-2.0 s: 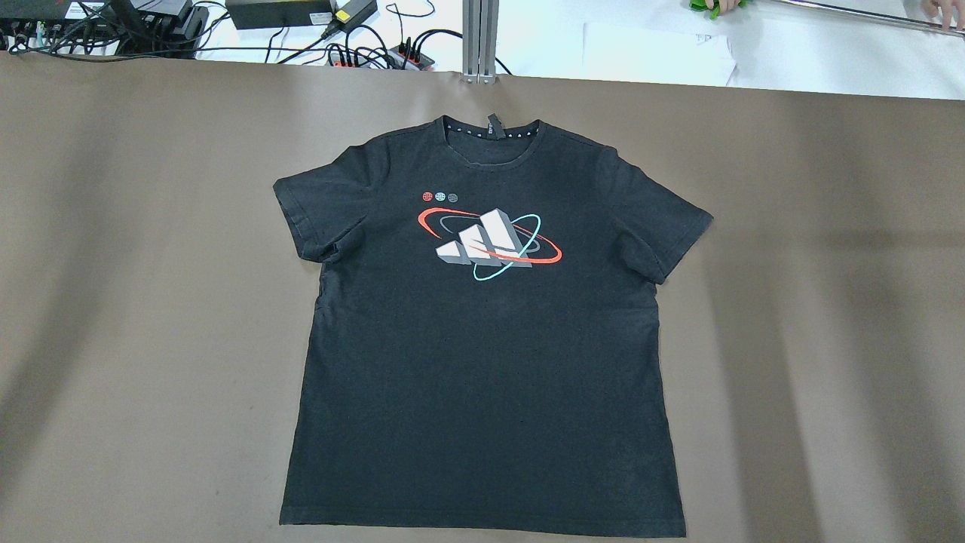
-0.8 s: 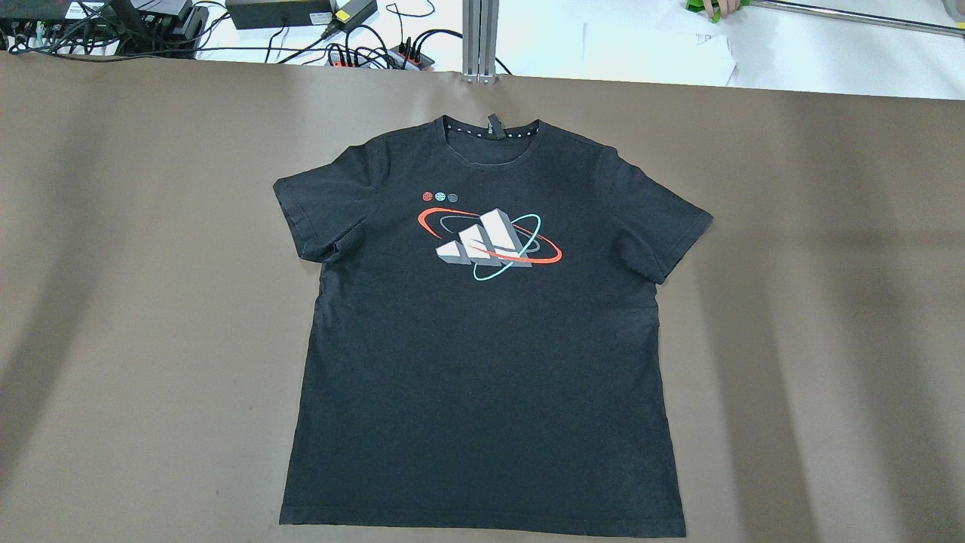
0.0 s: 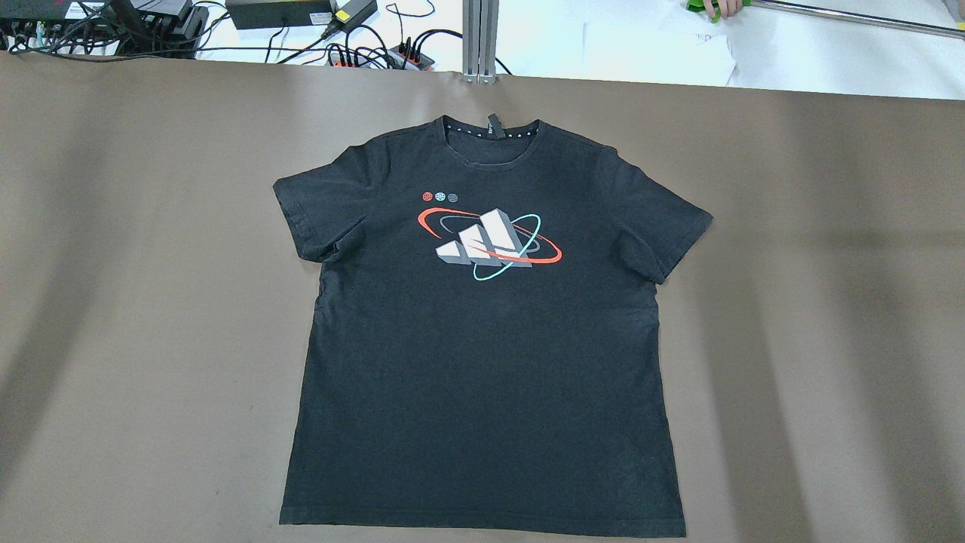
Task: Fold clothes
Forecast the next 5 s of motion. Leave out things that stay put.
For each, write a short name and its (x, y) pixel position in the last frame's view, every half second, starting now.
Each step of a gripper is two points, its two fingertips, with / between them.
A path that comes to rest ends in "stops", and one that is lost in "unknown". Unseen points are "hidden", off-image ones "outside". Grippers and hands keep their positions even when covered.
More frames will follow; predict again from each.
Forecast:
robot's left gripper: outside outside/(4, 114) (77, 121)/(131, 127) (179, 132)/(227, 129) (222, 130)/(268, 127) (233, 132)/(279, 129) (232, 132)/(278, 129) (234, 129)/(280, 126) (234, 129)/(280, 126) (235, 130)/(281, 126) (241, 137)/(286, 135)
robot's right gripper: outside outside (867, 178)/(922, 166) (771, 189)/(820, 186) (718, 211)/(763, 211) (689, 225)/(733, 223) (677, 226)/(717, 224) (679, 218)/(682, 218) (643, 202)/(644, 202) (562, 196)/(563, 196) (527, 210)/(562, 209)

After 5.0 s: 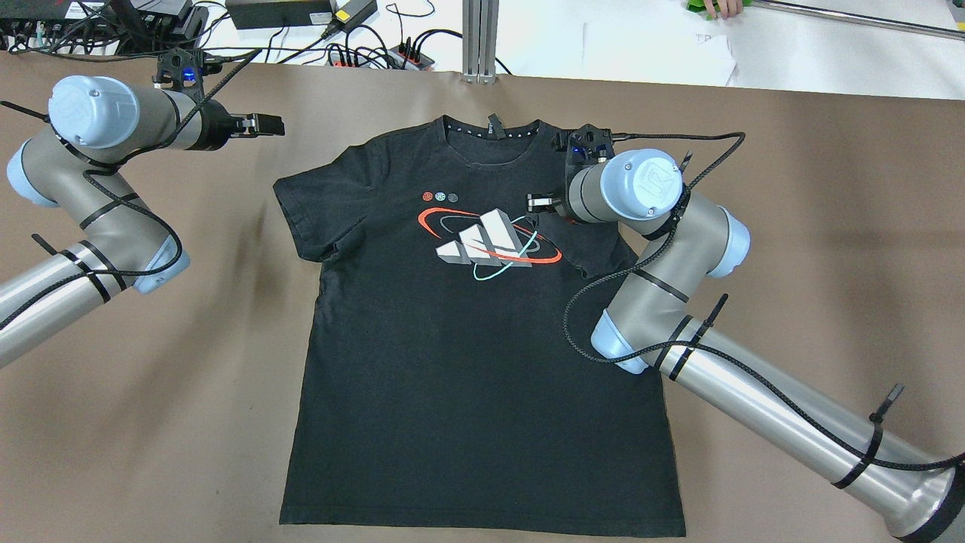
robot's left gripper: (238, 134)/(284, 132) (268, 162)/(314, 165) (265, 167)/(311, 172) (261, 175)/(307, 181) (289, 182)/(308, 184) (314, 171)/(315, 172) (334, 157)/(335, 157) (404, 174)/(404, 174) (435, 192)/(436, 192) (402, 164)/(444, 155) (342, 206)/(397, 193)
robot's right gripper: (529, 210)/(561, 209) (521, 210)/(568, 209) (522, 207)/(569, 208) (524, 205)/(571, 206) (527, 206)/(574, 207) (534, 206)/(581, 207) (573, 204)/(620, 206) (620, 207)/(666, 207) (625, 207)/(671, 208) (617, 213)/(663, 214) (636, 249)/(685, 255)

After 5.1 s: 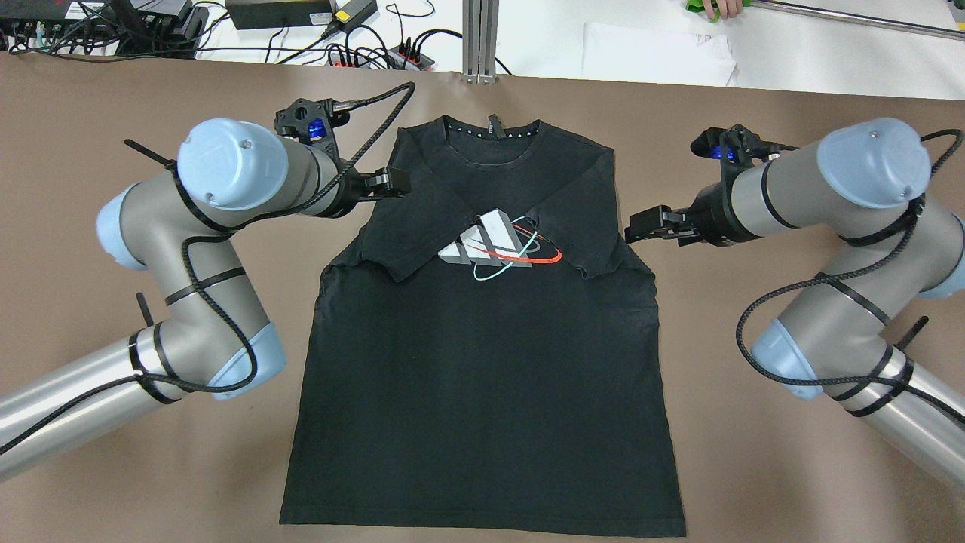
robot's left gripper: (336, 210)/(392, 197) (306, 244)/(361, 221) (358, 287)/(413, 270) (375, 221)/(431, 203) (405, 168)/(457, 154) (390, 108)/(440, 103) (384, 113)/(432, 109) (393, 143)/(438, 141) (392, 138)/(423, 137) (383, 122)/(412, 120) (385, 127)/(414, 126)
robot's right gripper: (637, 256)/(687, 262) (634, 318)/(681, 329) (670, 338)/(715, 351) (711, 391)/(751, 405) (704, 401)/(742, 417) (692, 395)/(730, 410) (686, 392)/(724, 407) stops

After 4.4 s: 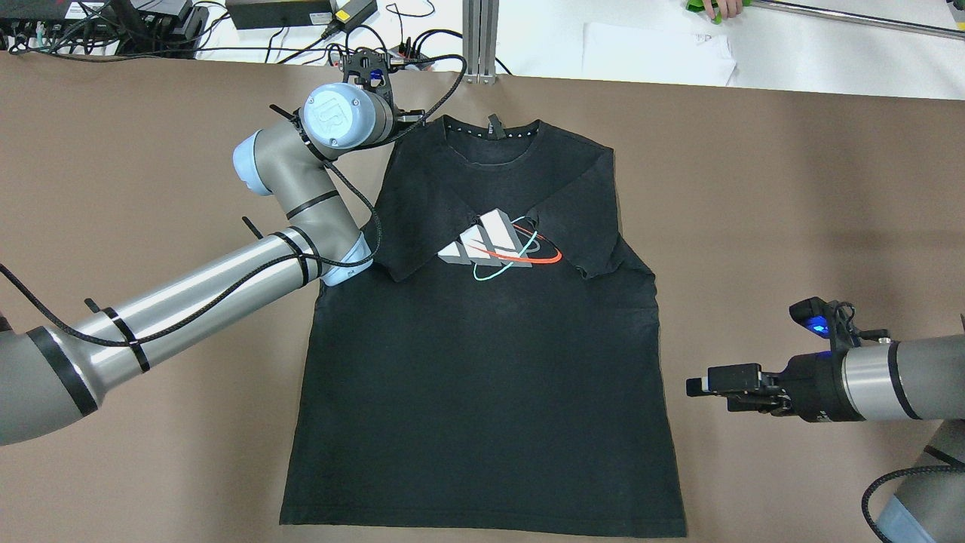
robot's left gripper: (384, 123)/(412, 121) (385, 125)/(414, 123) (392, 135)/(420, 134) (405, 136)/(410, 136) (382, 120)/(383, 120) (368, 117)/(371, 117) (366, 106)/(395, 107) (368, 144)/(414, 137) (331, 243)/(374, 230) (320, 338)/(369, 322) (299, 384)/(345, 369)
robot's right gripper: (688, 388)/(725, 404) (688, 387)/(726, 403) (688, 387)/(726, 403) (690, 387)/(728, 402) (690, 386)/(728, 401) (692, 382)/(730, 398) (694, 379)/(731, 394) (689, 374)/(727, 390) (690, 375)/(728, 391) (676, 408)/(715, 422) (657, 458)/(698, 467)

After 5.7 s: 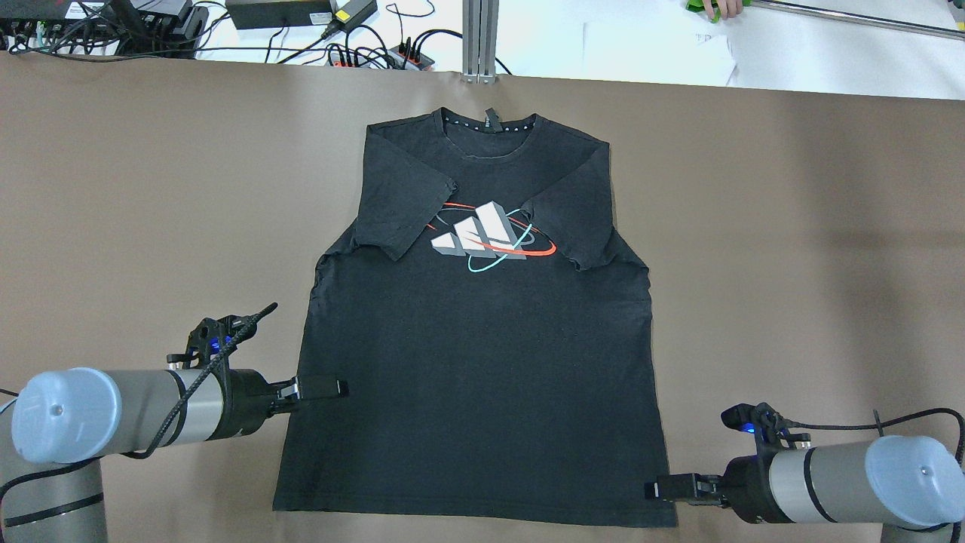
black t-shirt: (480, 326) (480, 326) (480, 326) (480, 326) (479, 326) (479, 326) (478, 326) (478, 326) (479, 341) (481, 353) (490, 400)
robot's left gripper: (304, 405)/(350, 391) (307, 411)/(353, 398) (309, 411)/(356, 399) (303, 413)/(349, 401) (285, 458)/(333, 449) (276, 490)/(324, 484) (278, 497)/(323, 491) (302, 494)/(310, 493) (309, 507)/(311, 507) (303, 539)/(305, 539) outside
robot's right gripper: (644, 502)/(687, 508) (645, 513)/(678, 516) (653, 515)/(654, 515) (649, 513)/(650, 513) (639, 513)/(640, 513) (639, 511)/(640, 511) (637, 510)/(638, 510) (636, 510)/(637, 510) (644, 522)/(646, 522) outside outside

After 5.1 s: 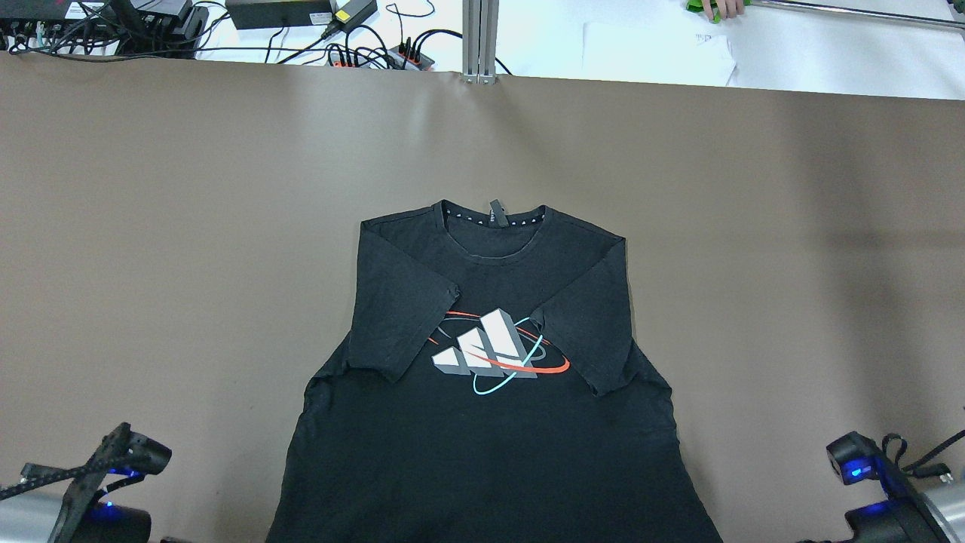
black t-shirt: (492, 407) (503, 365) (501, 350) (501, 340) (500, 330) (500, 326) (499, 321) (498, 318) (498, 315) stops
robot's left gripper: outside (328, 419)/(329, 419) (373, 318)/(374, 318) (353, 293)/(354, 293) (325, 261)/(327, 260) (328, 250)/(329, 249) (341, 238)/(343, 237) (352, 231)/(354, 231) (343, 224)/(345, 223) (331, 215)/(332, 215) (336, 214)/(337, 214)
robot's right gripper: (712, 541)/(713, 541) (717, 418)/(717, 418) (701, 346)/(701, 347) (700, 304)/(701, 304) (690, 274)/(691, 275) (697, 262)/(698, 262) (668, 238)/(669, 238) (660, 230)/(661, 230) (670, 222)/(671, 223) (677, 223)/(678, 223) (663, 214)/(664, 214)

